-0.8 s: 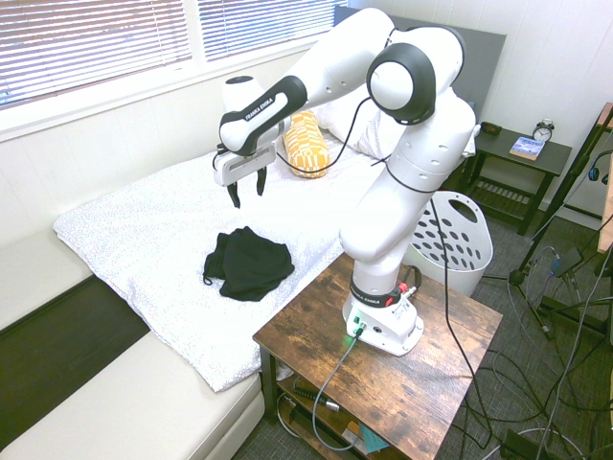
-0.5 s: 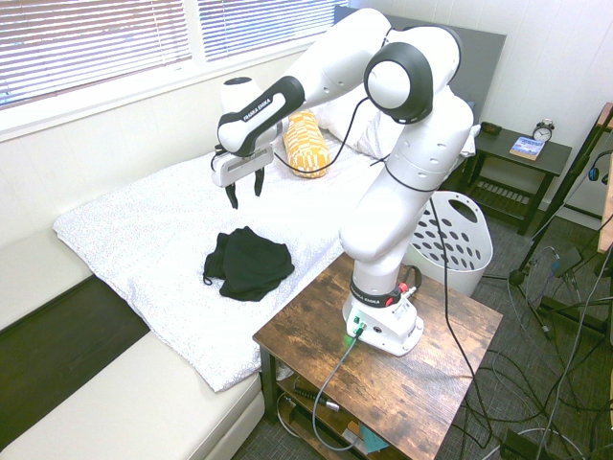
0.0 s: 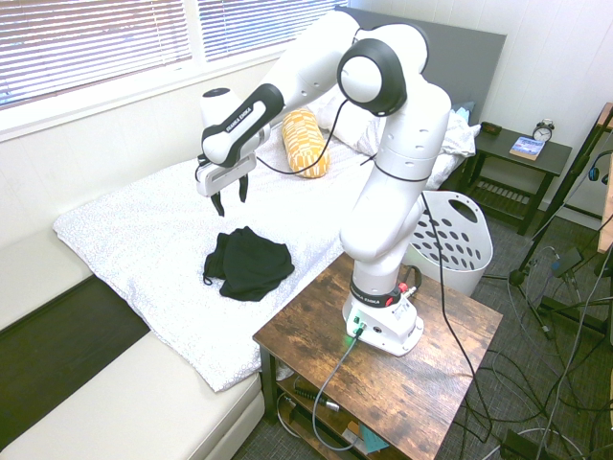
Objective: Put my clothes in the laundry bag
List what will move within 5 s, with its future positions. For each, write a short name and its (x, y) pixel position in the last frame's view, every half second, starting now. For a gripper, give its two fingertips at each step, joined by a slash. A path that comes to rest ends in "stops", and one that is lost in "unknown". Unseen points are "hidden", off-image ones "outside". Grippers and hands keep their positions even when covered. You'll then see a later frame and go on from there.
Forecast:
black garment: (249, 264) (249, 264) (249, 264) (249, 264) (249, 264) (249, 264) (249, 264) (249, 264) (249, 263) (246, 256) (250, 230)
robot gripper: (222, 216)/(243, 202) (206, 245)/(225, 228) (214, 269)/(230, 247) (222, 278)/(237, 254) (228, 280)/(242, 256) (233, 283)/(247, 260) (238, 287)/(251, 264) (241, 286)/(252, 268) (242, 279)/(248, 270) (235, 245)/(239, 241) (246, 180)/(250, 176)

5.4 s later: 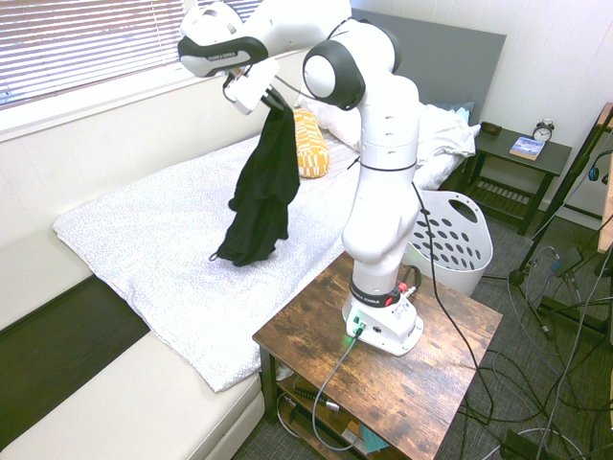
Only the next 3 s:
black garment: (263, 192) (332, 182) (401, 172) (441, 180) (424, 220) hidden hidden
robot gripper: (282, 110)/(285, 106) (348, 98)/(350, 94) (415, 85)/(414, 82) (451, 97)/(449, 94) (430, 154)/(426, 149) (426, 169)/(414, 161) (422, 185)/(402, 173)

